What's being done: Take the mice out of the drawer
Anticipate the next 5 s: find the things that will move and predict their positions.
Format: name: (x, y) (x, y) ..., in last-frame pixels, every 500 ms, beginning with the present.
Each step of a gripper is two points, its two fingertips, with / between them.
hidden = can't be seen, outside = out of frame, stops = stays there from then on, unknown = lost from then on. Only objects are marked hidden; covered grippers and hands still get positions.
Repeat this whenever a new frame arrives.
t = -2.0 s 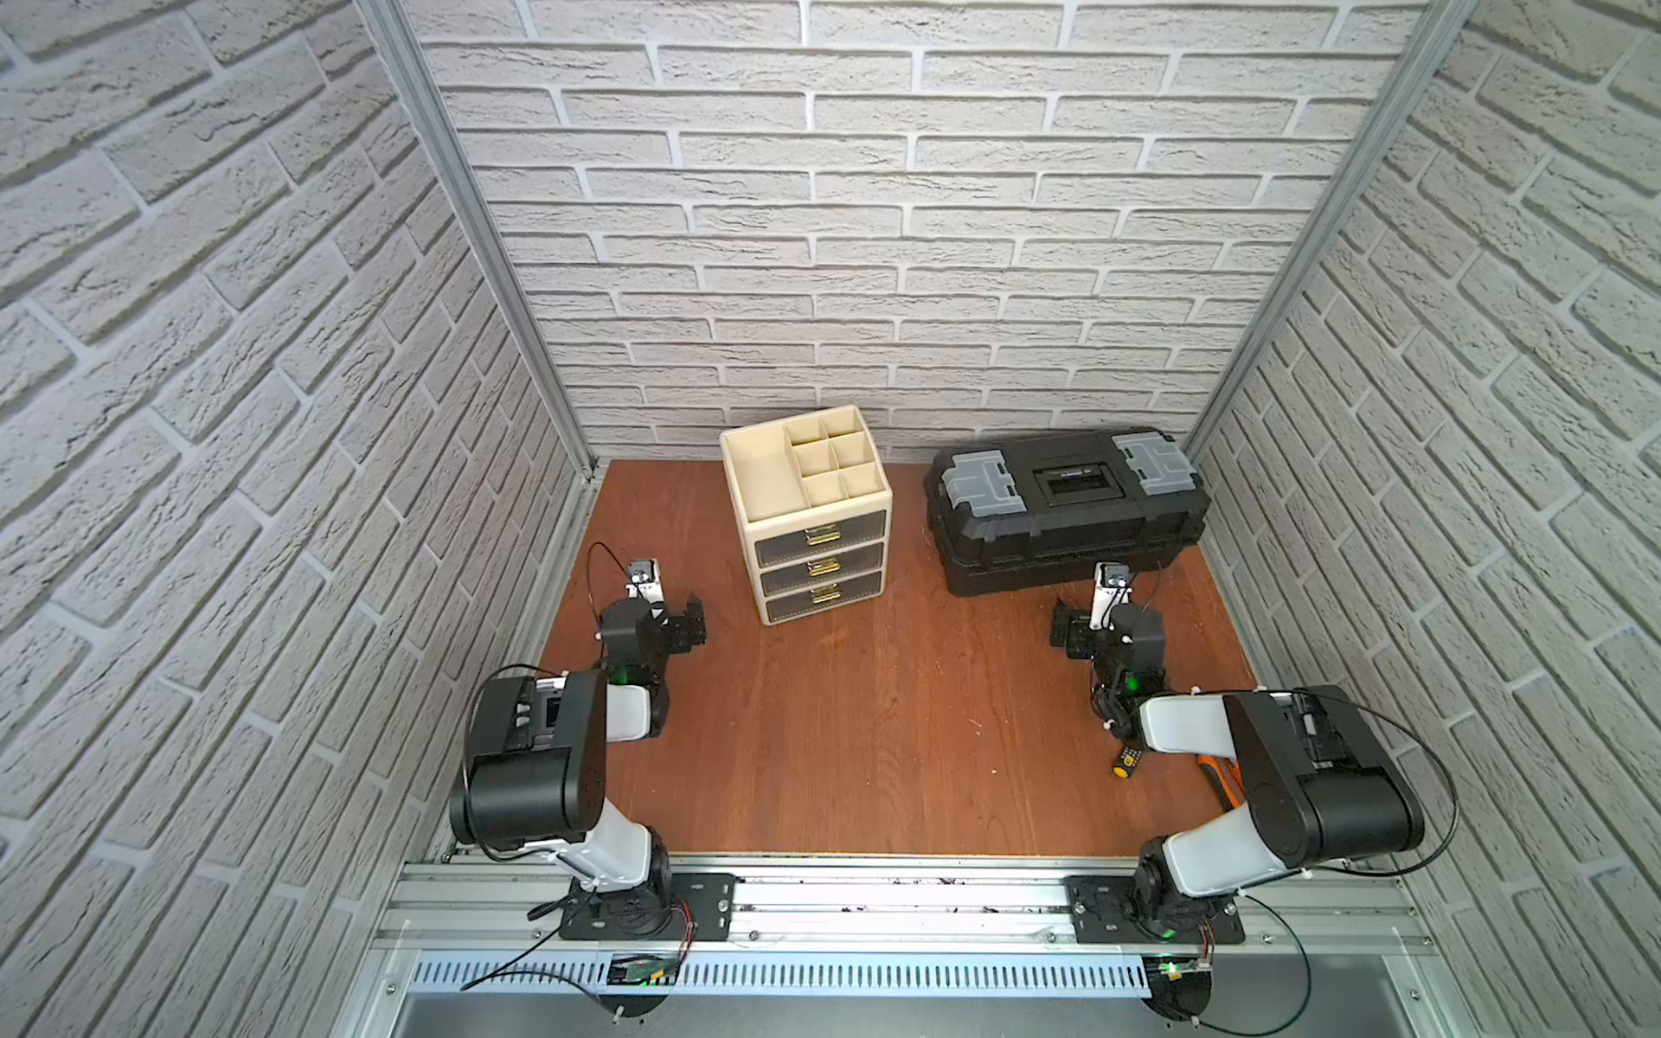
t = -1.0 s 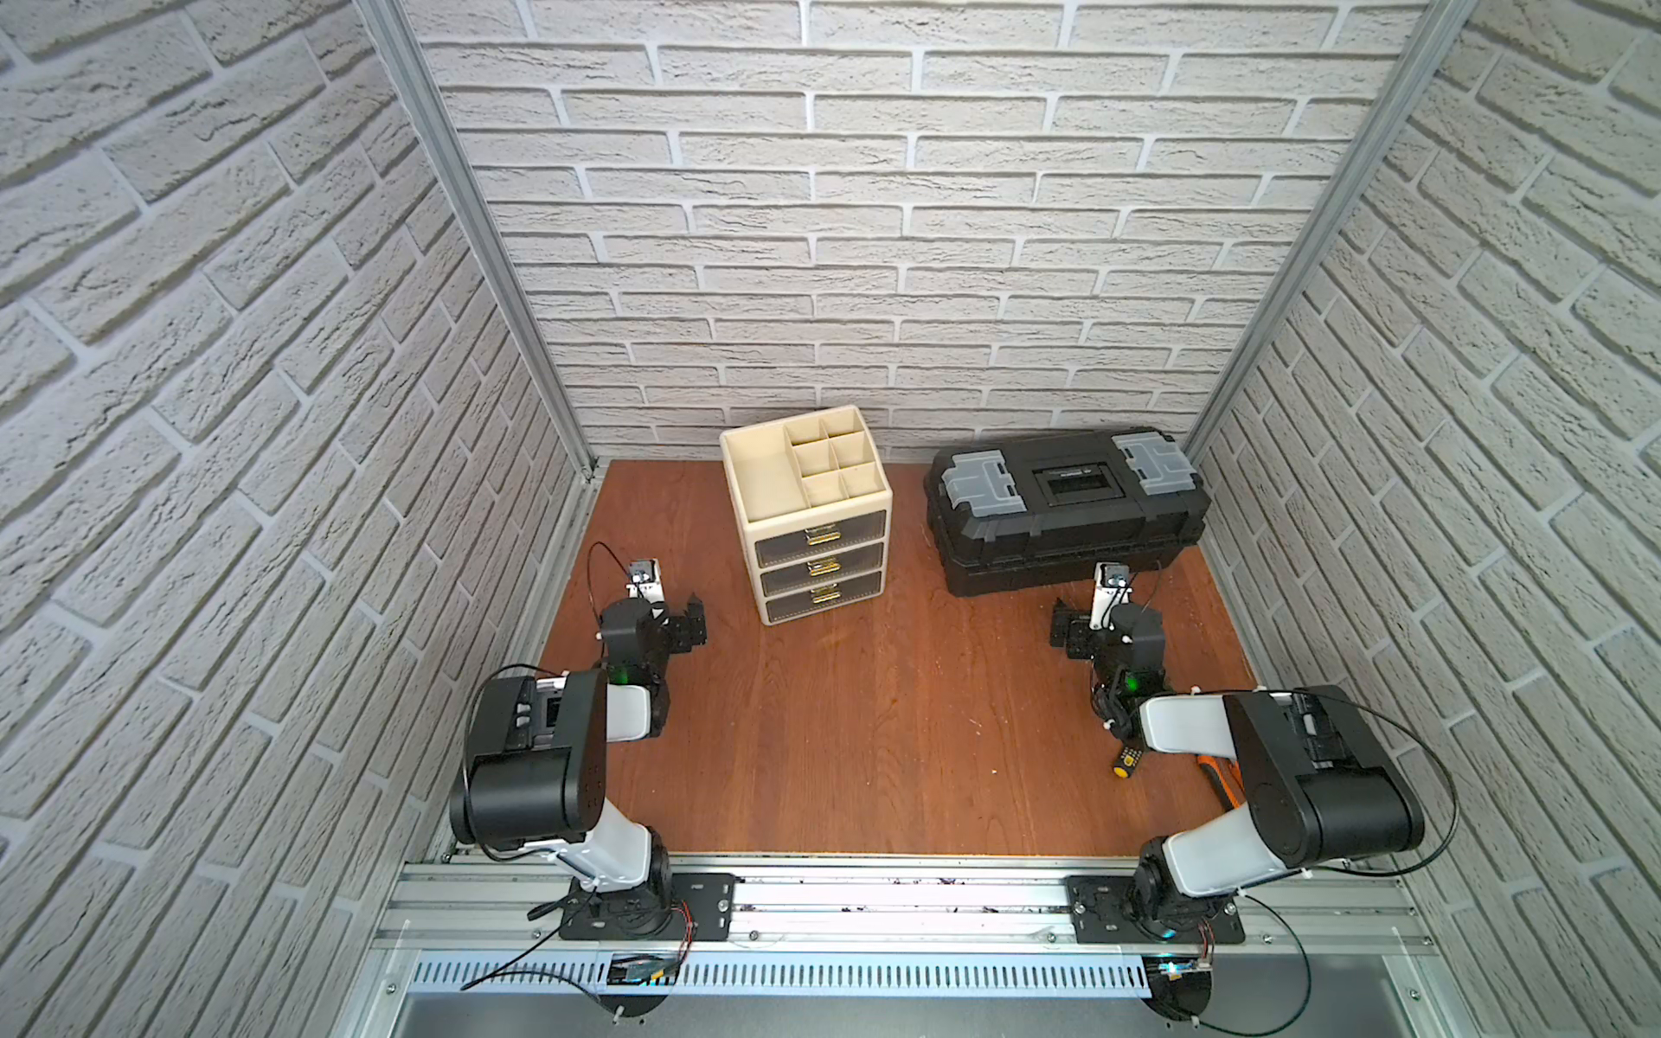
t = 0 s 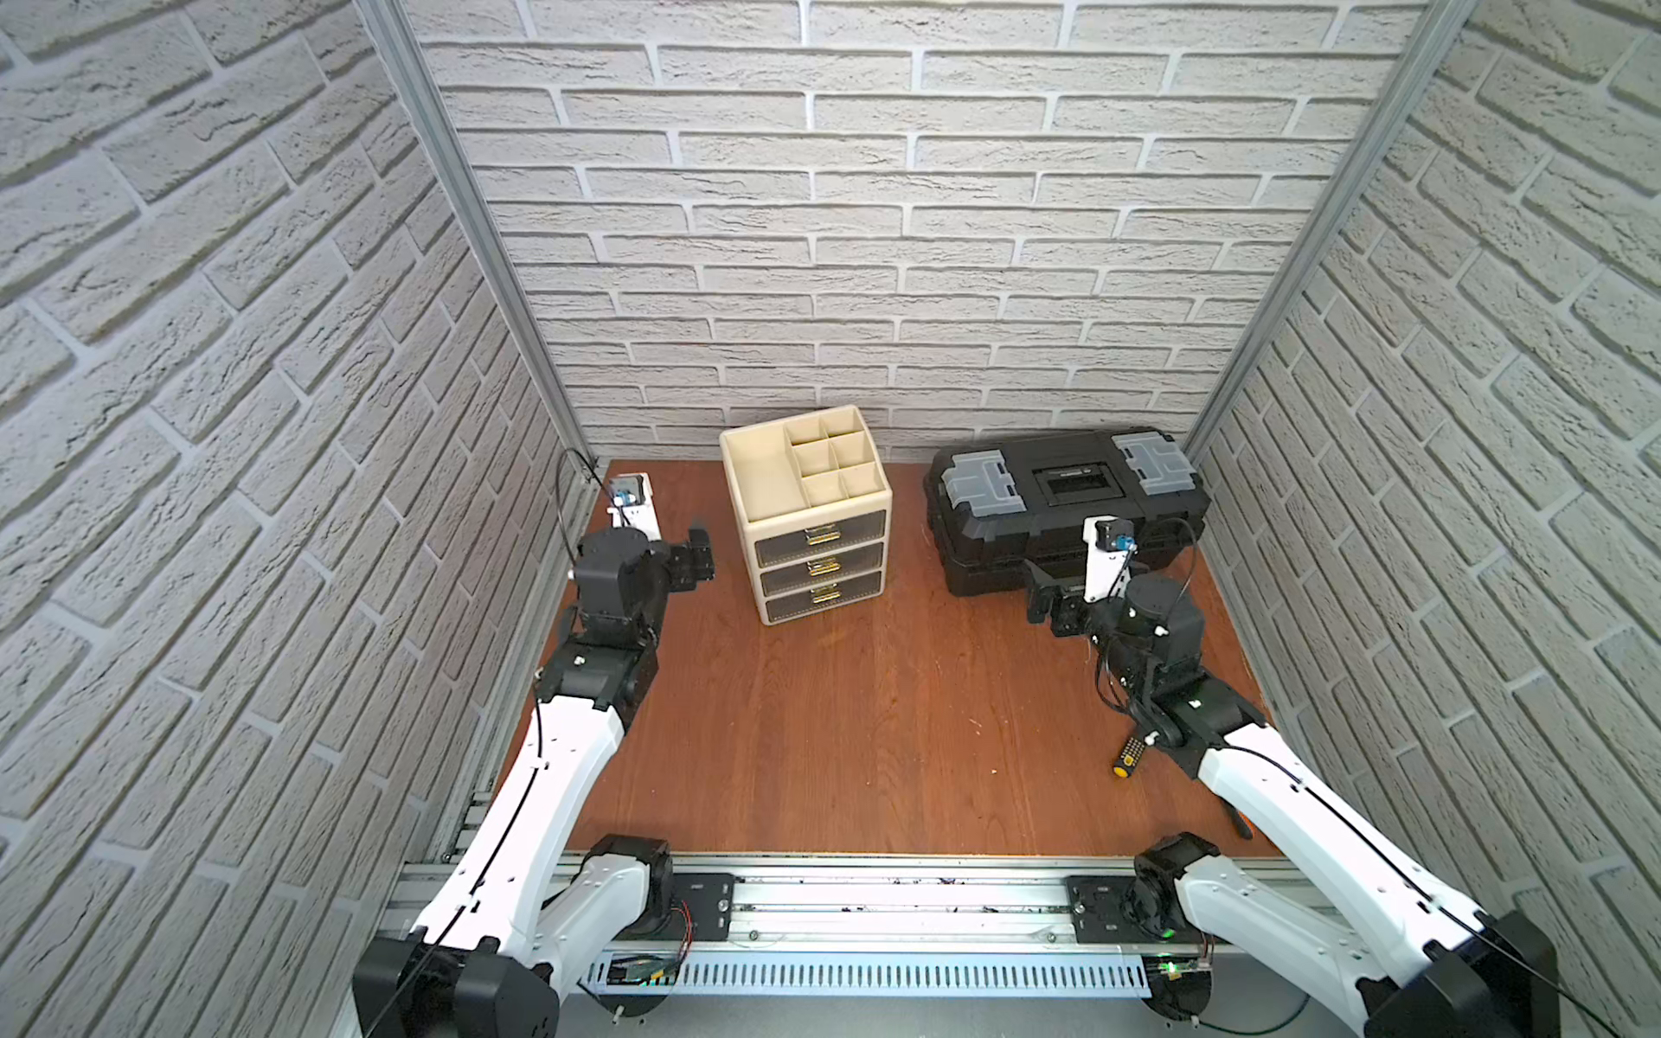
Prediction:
beige drawer organizer: (807, 514) (807, 514) (807, 514) (807, 514) (807, 514) (824, 547) (830, 566) (830, 566) (830, 566) (833, 565) (846, 564)
translucent dark drawer with gold handle: (812, 519) (812, 519) (812, 519) (812, 519) (812, 519) (831, 554) (838, 573) (838, 573) (838, 573) (842, 573) (860, 570)
robot's left gripper: (618, 528)/(693, 521) (630, 453)/(705, 440) (695, 455)/(753, 445) (709, 466)/(742, 460) (731, 483)/(743, 481) (750, 527)/(757, 524) (730, 565)/(770, 544) (676, 535)/(752, 523) (707, 493)/(768, 509) (740, 485)/(779, 497) (776, 496)/(794, 502)
robot's right gripper: (1029, 563)/(1097, 556) (968, 586)/(1030, 574) (945, 604)/(1006, 586) (946, 609)/(1009, 590) (946, 616)/(1008, 597) (919, 630)/(968, 630) (925, 616)/(951, 637) (912, 610)/(928, 630) (888, 610)/(900, 626) (869, 605)/(879, 620) (907, 587)/(916, 602)

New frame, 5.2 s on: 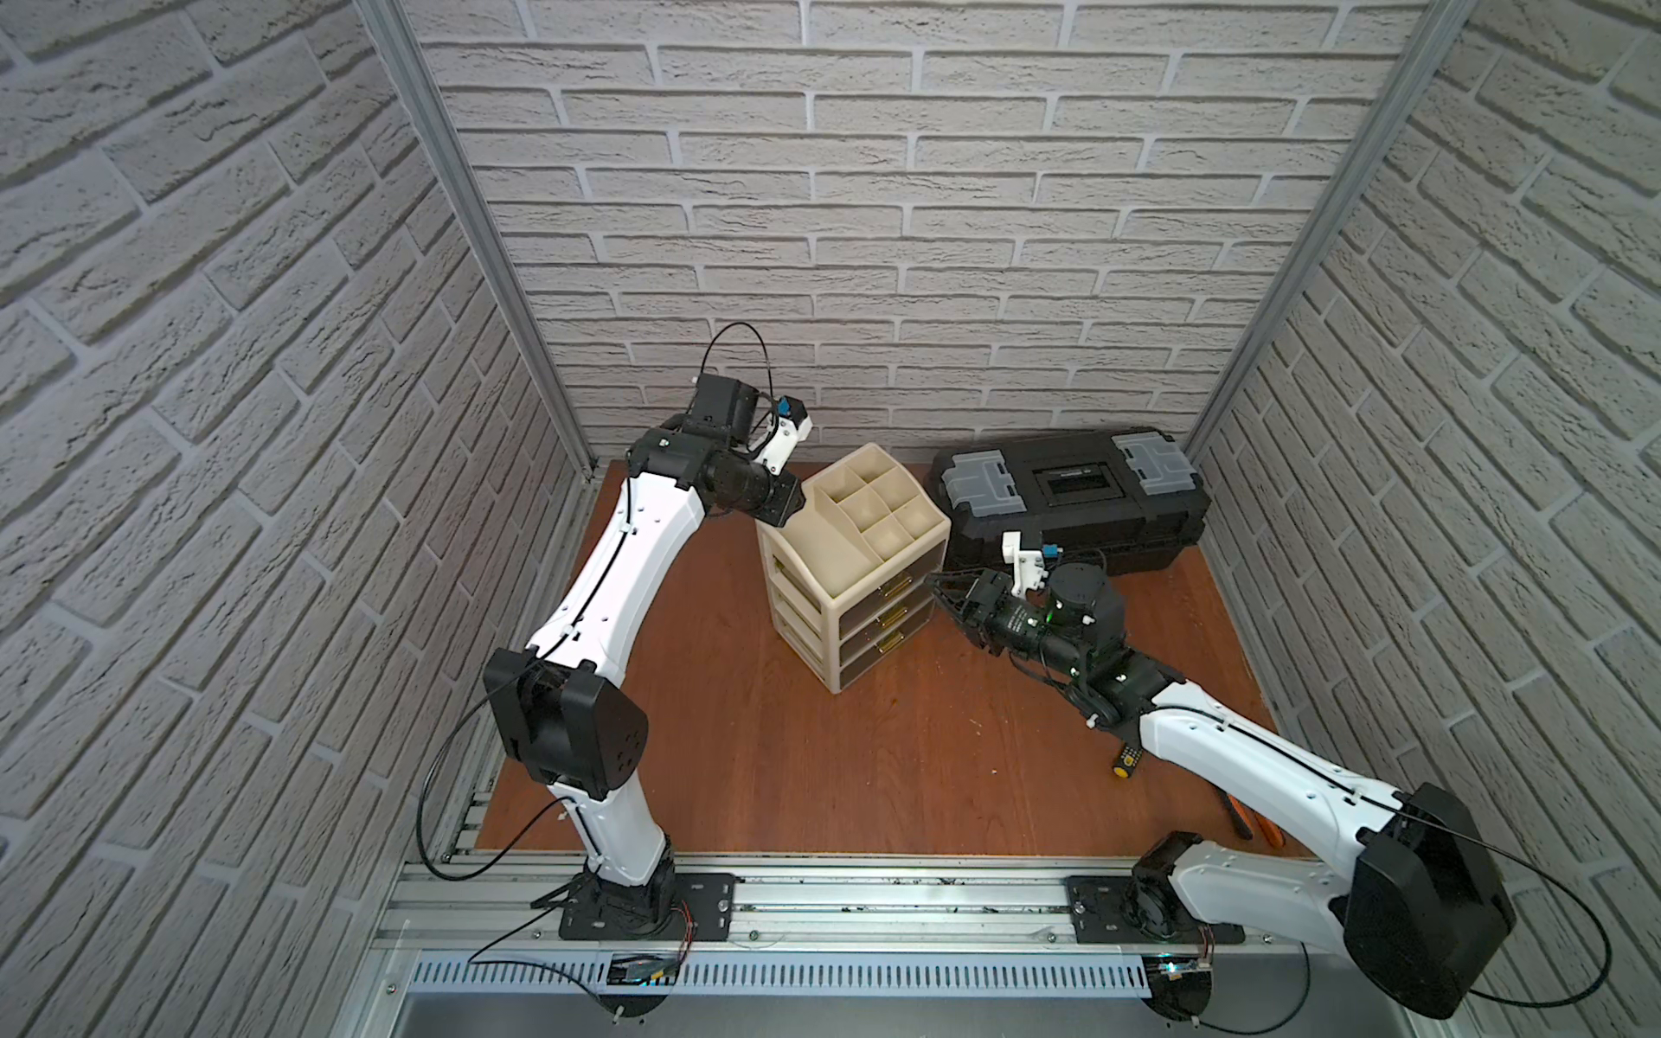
translucent dark drawer with gold handle: (867, 568) (875, 563) (875, 563) (875, 563) (875, 563) (894, 572) (921, 586) (937, 597) stops
robot's left gripper: (789, 498)/(804, 504) (803, 499)/(815, 505) (804, 499)/(816, 504) (805, 499)/(816, 504) (806, 500)/(817, 505) (805, 501)/(814, 505) (805, 501)/(813, 505) (804, 501)/(813, 505) (784, 488)/(816, 501) (826, 455)/(875, 480) (879, 517)/(920, 537)
robot's right gripper: (926, 579)/(935, 595) (924, 585)/(929, 598) (911, 581)/(916, 593) (905, 577)/(908, 587) (903, 572)/(904, 580) (915, 579)/(915, 586) (957, 600)/(957, 607) (979, 614)/(980, 621) (980, 614)/(982, 622) (979, 613)/(982, 623) (1004, 637)/(1012, 648)

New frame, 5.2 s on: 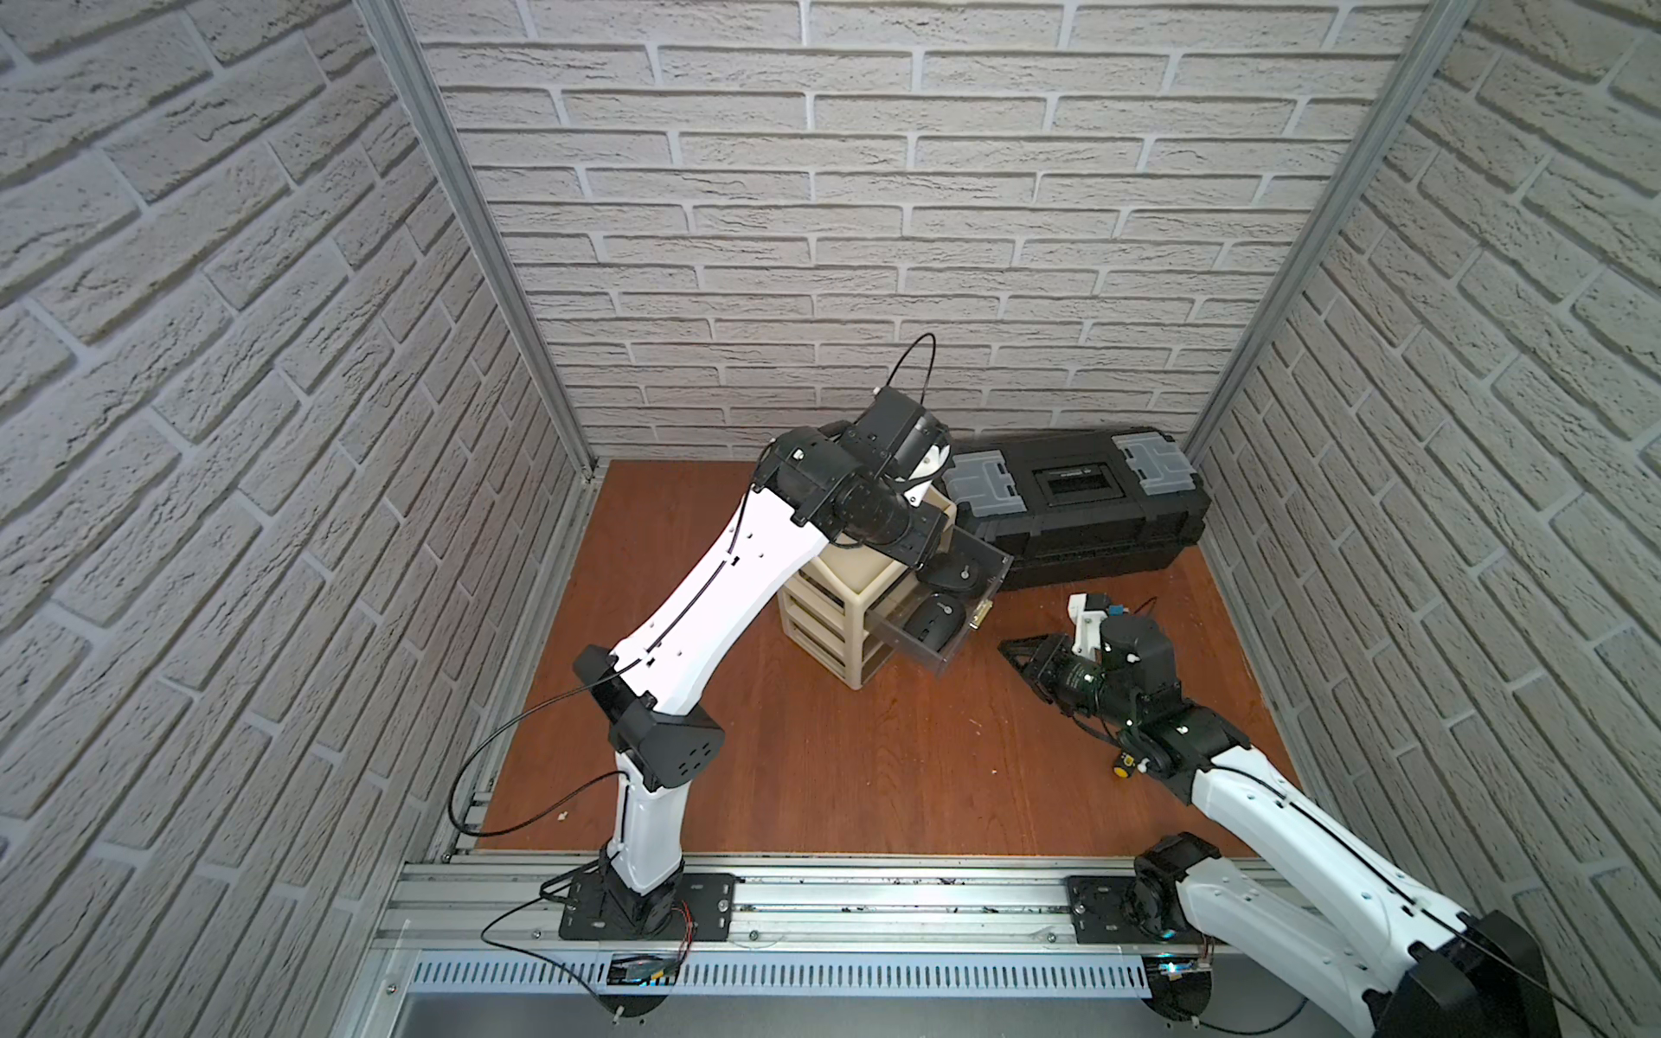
black computer mouse: (929, 618) (929, 618) (929, 618) (929, 618) (929, 618) (929, 618) (928, 614) (913, 605) (829, 660) (787, 737) (775, 763)
robot's left gripper: (897, 530)/(936, 548) (915, 541)/(952, 556) (931, 566)/(962, 580) (922, 583)/(960, 601) (918, 596)/(964, 624) (916, 599)/(957, 626) (917, 600)/(953, 624) (913, 570)/(951, 595) (815, 610)/(861, 629) (760, 703)/(806, 715) (747, 749)/(791, 756)
robot's right gripper: (1002, 644)/(1007, 651) (978, 631)/(979, 632) (973, 616)/(973, 617) stops

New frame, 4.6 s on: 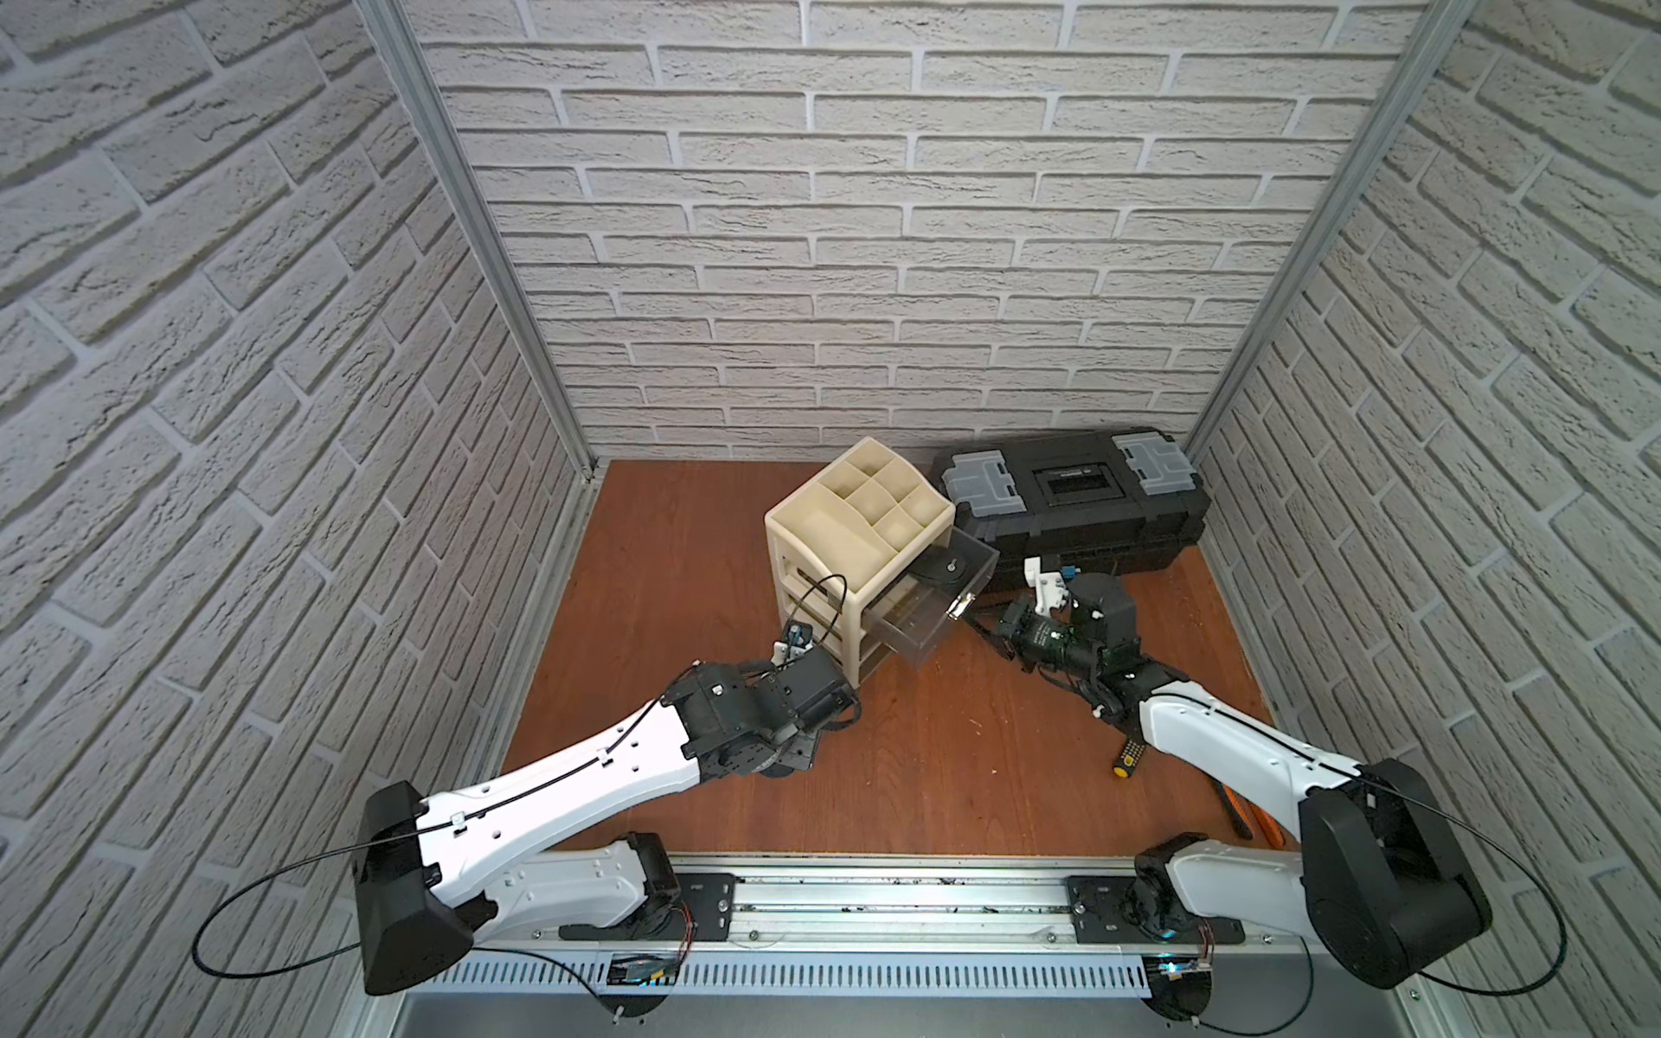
black computer mouse: (781, 753) (773, 766) (766, 778) stops
robot's left gripper: (759, 715)/(804, 726) (741, 760)/(784, 767) (737, 776)/(780, 778) (739, 775)/(781, 778) (736, 752)/(801, 758) (833, 599)/(855, 603) (944, 558)/(946, 559) (950, 554)/(952, 555) (942, 539)/(944, 540) (960, 549)/(961, 550) (962, 552)/(963, 553)

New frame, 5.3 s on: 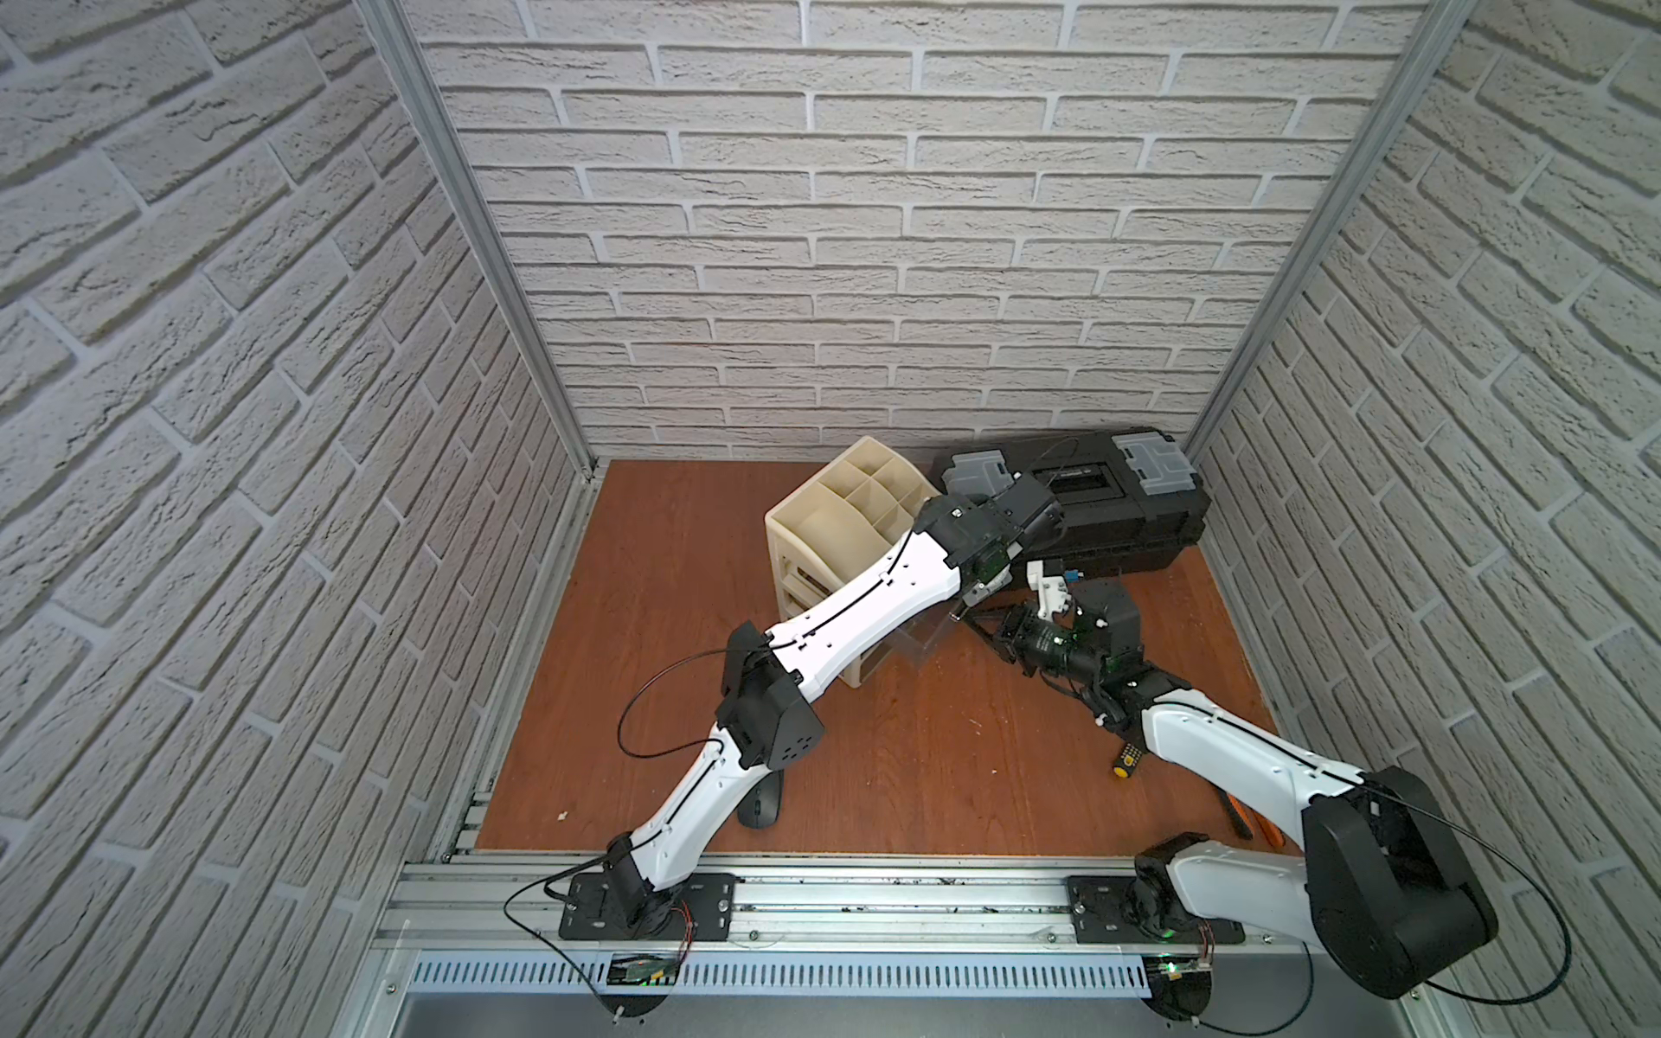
robot's left gripper: (961, 560)/(962, 561) (964, 569)/(966, 570) (949, 554)/(950, 556) (944, 557)/(945, 559) (943, 562)/(945, 564) (924, 562)/(925, 563) (924, 597)/(925, 599) (923, 619)/(925, 620) (957, 582)/(959, 584) (938, 560)/(939, 561) (924, 555)/(925, 557)

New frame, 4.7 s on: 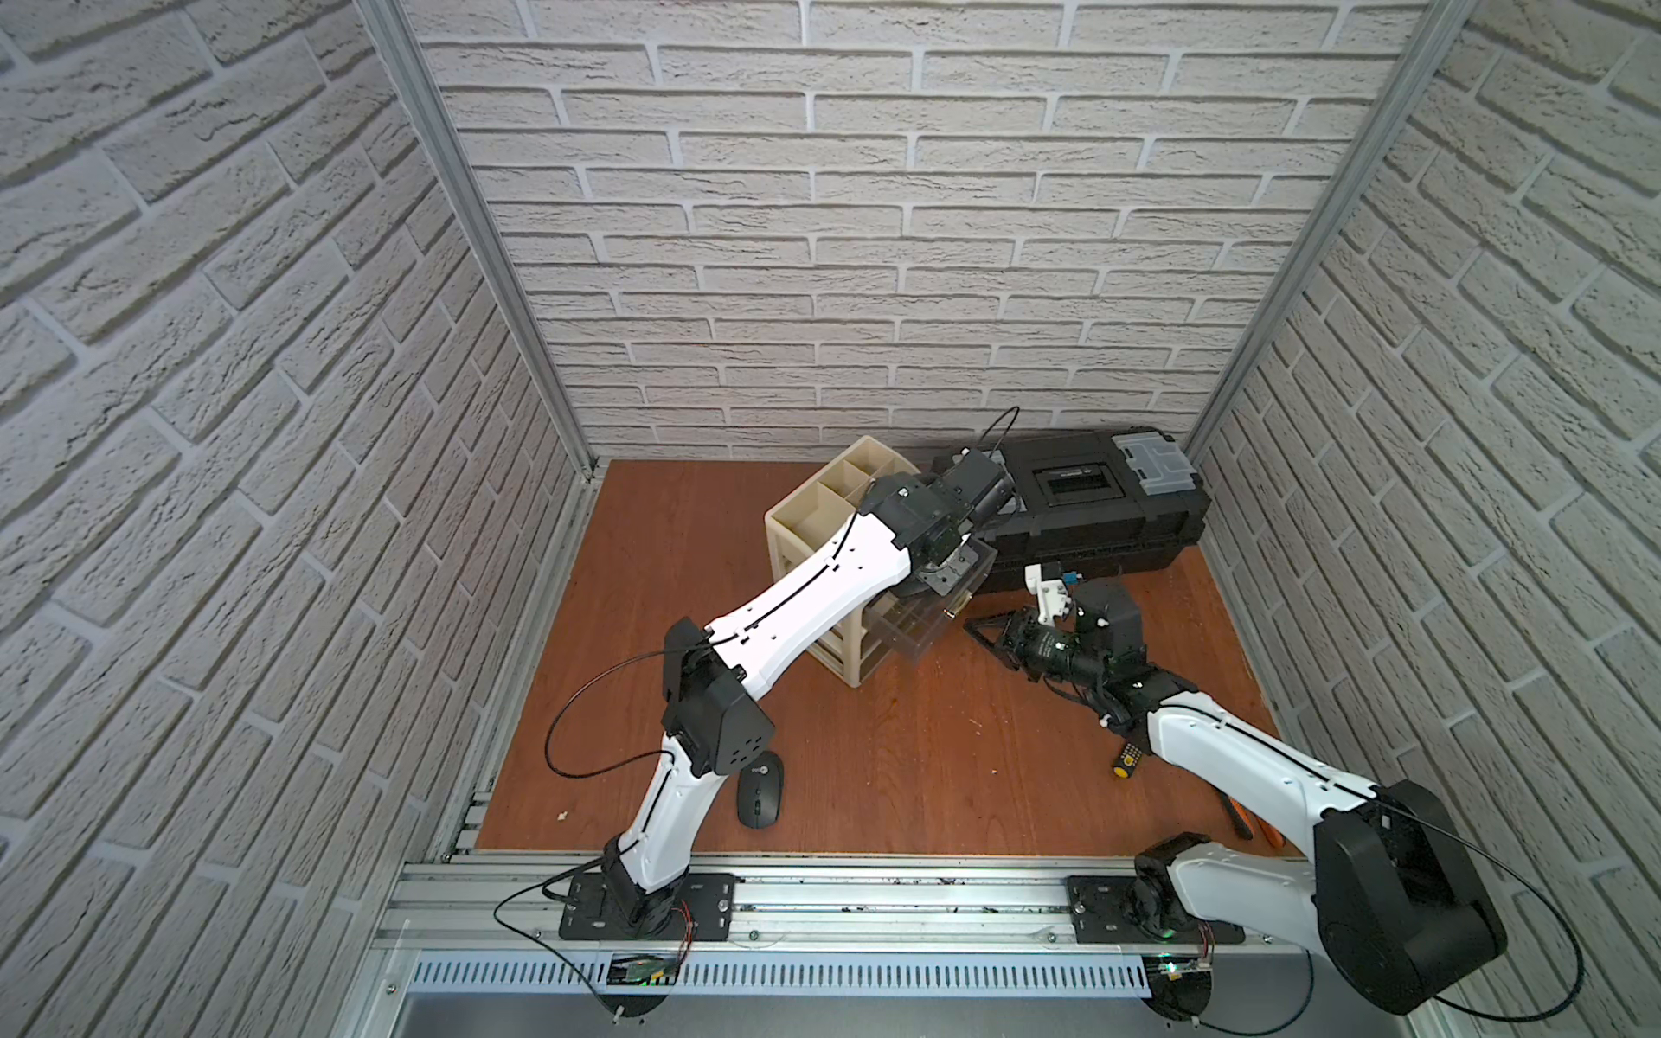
robot's left gripper: (926, 553)/(927, 554) (925, 551)/(925, 552) (921, 556)/(923, 557) (928, 562)/(930, 563) (923, 567)/(925, 569) (925, 569)/(927, 570) (935, 575)/(937, 576) (944, 580)/(945, 581) (935, 573)/(946, 581) (927, 555)/(956, 578) (943, 559)/(970, 597)

